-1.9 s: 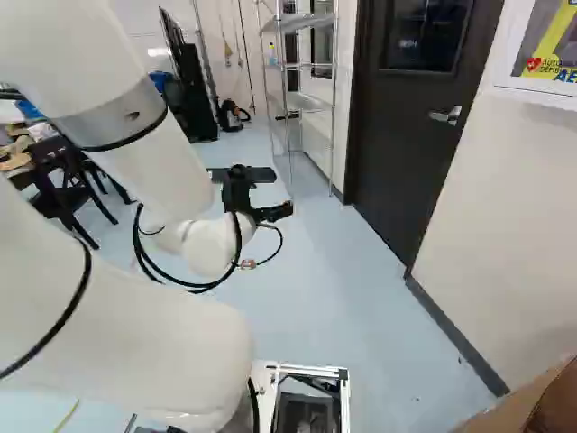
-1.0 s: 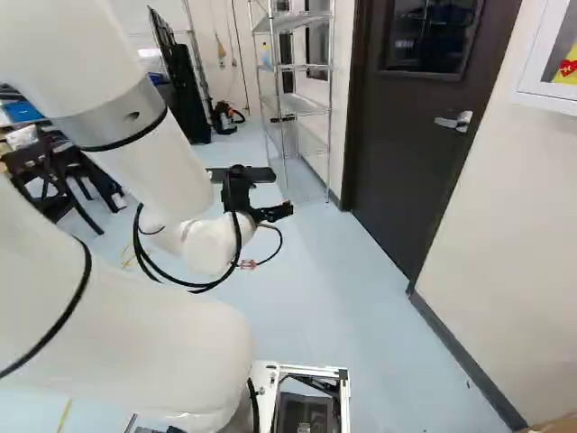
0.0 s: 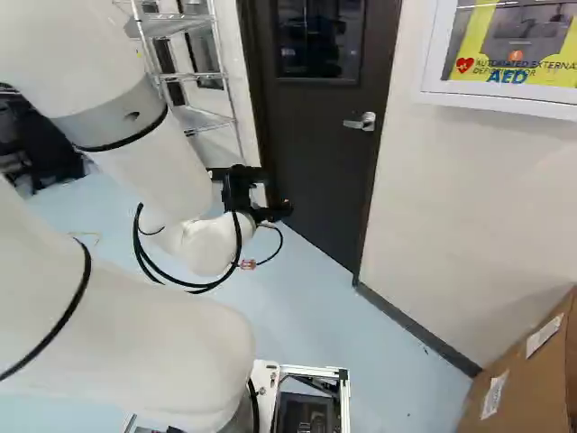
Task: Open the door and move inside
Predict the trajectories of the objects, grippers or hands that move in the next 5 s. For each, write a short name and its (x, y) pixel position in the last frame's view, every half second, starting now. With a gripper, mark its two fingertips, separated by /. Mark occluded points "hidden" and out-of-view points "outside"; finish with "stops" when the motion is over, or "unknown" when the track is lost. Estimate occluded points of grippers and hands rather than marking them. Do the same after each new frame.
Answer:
dark door with window and lever handle: (324, 112) (280, 116) (266, 121) (271, 127) (265, 131) (260, 133) stops
black robot gripper: (290, 204)/(292, 212) (290, 204)/(292, 212) (290, 204)/(292, 212) (290, 204)/(292, 212) (290, 204)/(292, 212) (290, 202)/(292, 210) (290, 200)/(292, 208) (291, 186)/(293, 194) (292, 173)/(293, 181) (292, 160)/(294, 168) (294, 147)/(295, 155)

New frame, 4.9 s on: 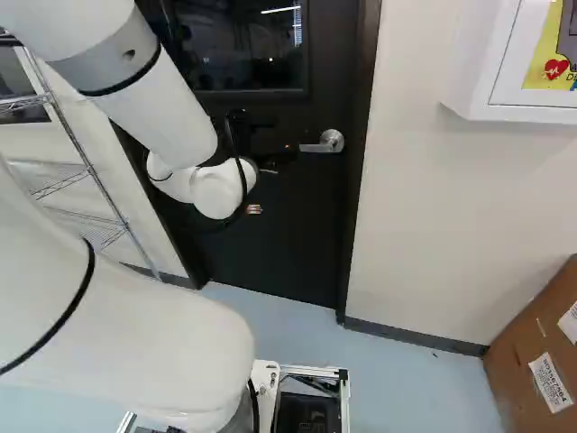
black robot gripper: (293, 149)/(295, 157) (296, 139)/(298, 147) (302, 135)/(303, 143) (307, 135)/(308, 143) (309, 141)/(311, 148) (307, 152)/(309, 159) (307, 159)/(309, 166) (307, 166)/(309, 173) (307, 173)/(309, 179) (307, 170)/(309, 177) (306, 161)/(308, 169)

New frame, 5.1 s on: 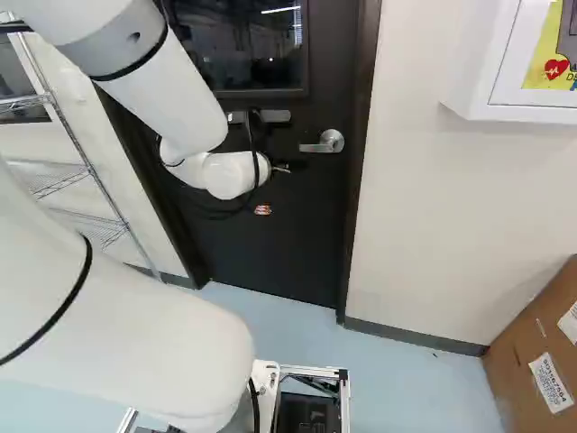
black robot gripper: (306, 160)/(307, 167) (308, 147)/(309, 155) (310, 135)/(312, 142) (314, 129)/(315, 136) (318, 125)/(319, 132) (321, 124)/(322, 131) (320, 134)/(321, 141) (320, 144)/(321, 151) (324, 151)/(324, 158) (329, 156)/(329, 163) (334, 162)/(333, 169)

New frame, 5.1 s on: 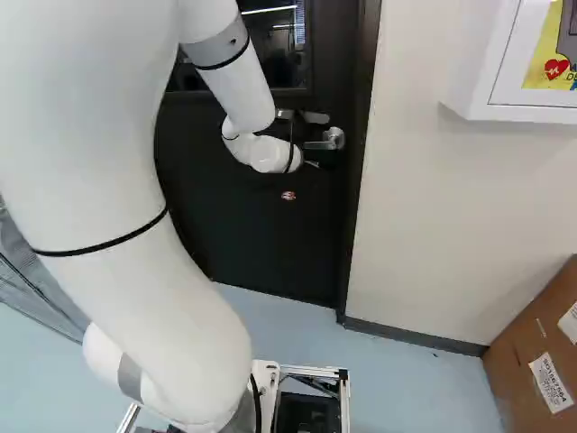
dark door with window and lever handle: (257, 132) (258, 130) (258, 128) (258, 126) (257, 125) (256, 124) (255, 122) (254, 122) stops
black robot gripper: (334, 163)/(334, 170) (339, 157)/(338, 163) (340, 152)/(339, 158) (337, 148)/(336, 154) (330, 144)/(330, 151) (326, 143)/(326, 149) (323, 141)/(323, 147) (319, 140)/(319, 146) (310, 137)/(311, 143) (304, 133)/(306, 139) (302, 132)/(304, 137)

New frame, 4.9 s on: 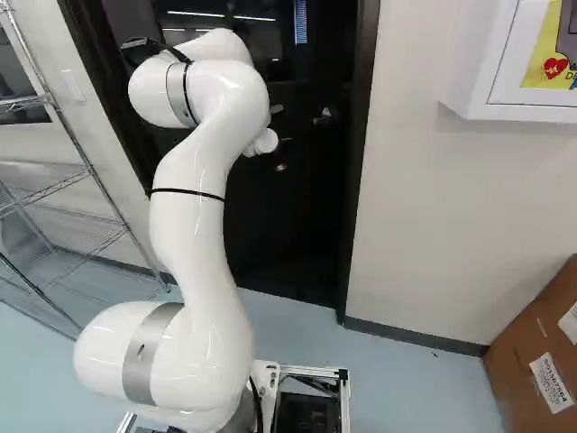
black robot gripper: (302, 132)/(304, 137) (303, 133)/(305, 138) (301, 134)/(303, 140) (300, 139)/(302, 145) (300, 143)/(302, 149) (299, 146)/(301, 152) (296, 145)/(298, 152) (294, 147)/(296, 154) stops

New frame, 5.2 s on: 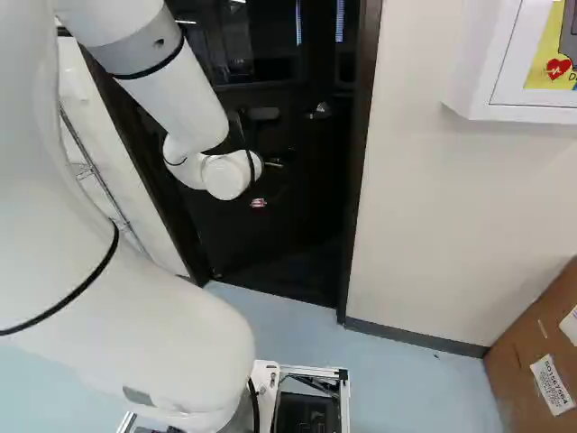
dark door with window and lever handle: (246, 118) (245, 119) (244, 121) (242, 124) (240, 128) (235, 134) (221, 138) (217, 144) (216, 151) (216, 151) (210, 149)

